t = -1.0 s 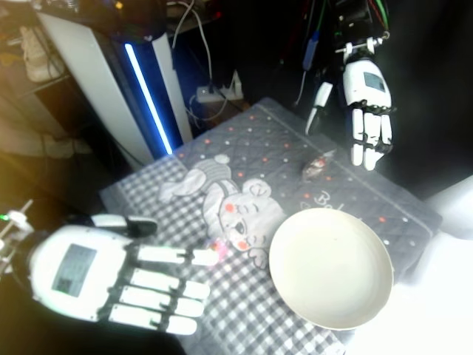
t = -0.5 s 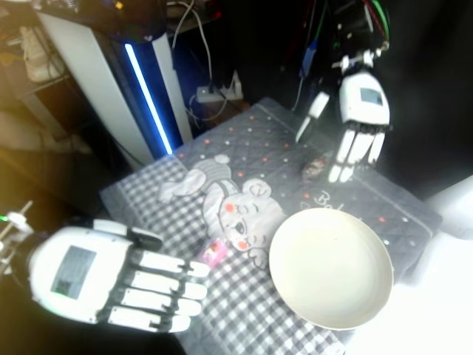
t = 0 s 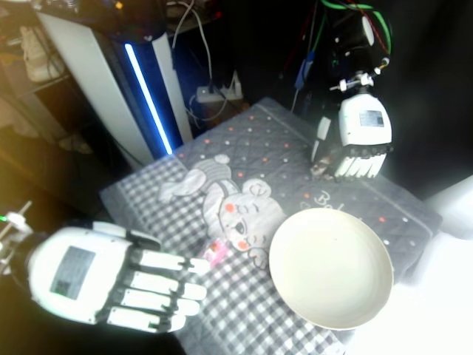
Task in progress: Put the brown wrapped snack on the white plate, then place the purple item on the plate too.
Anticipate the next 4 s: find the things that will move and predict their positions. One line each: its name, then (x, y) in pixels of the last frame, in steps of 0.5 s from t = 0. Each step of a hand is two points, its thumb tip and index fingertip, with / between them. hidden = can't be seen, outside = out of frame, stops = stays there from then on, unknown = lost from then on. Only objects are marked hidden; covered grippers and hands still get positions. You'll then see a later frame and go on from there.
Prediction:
brown wrapped snack: (322, 166) (328, 185) (320, 231) (302, 262) (302, 262) (302, 262) (302, 262) hidden (299, 264)
pink-purple wrapped candy: (214, 253) (214, 253) (214, 253) hidden hidden hidden hidden hidden (363, 272)
left robot hand: (161, 246)/(209, 267) (165, 248)/(210, 271) (182, 234)/(231, 254) (203, 220)/(254, 233) (206, 235)/(243, 246) (230, 243)/(252, 249) (281, 236)/(319, 245) (316, 205)/(413, 222) (303, 144)/(410, 139)
right robot hand: (313, 162)/(336, 179) (315, 182)/(344, 200) (316, 198)/(364, 233) (307, 174)/(369, 223) (288, 143)/(341, 181) (281, 131)/(333, 166) (281, 132)/(332, 169) (283, 131)/(331, 168) (285, 109)/(342, 141)

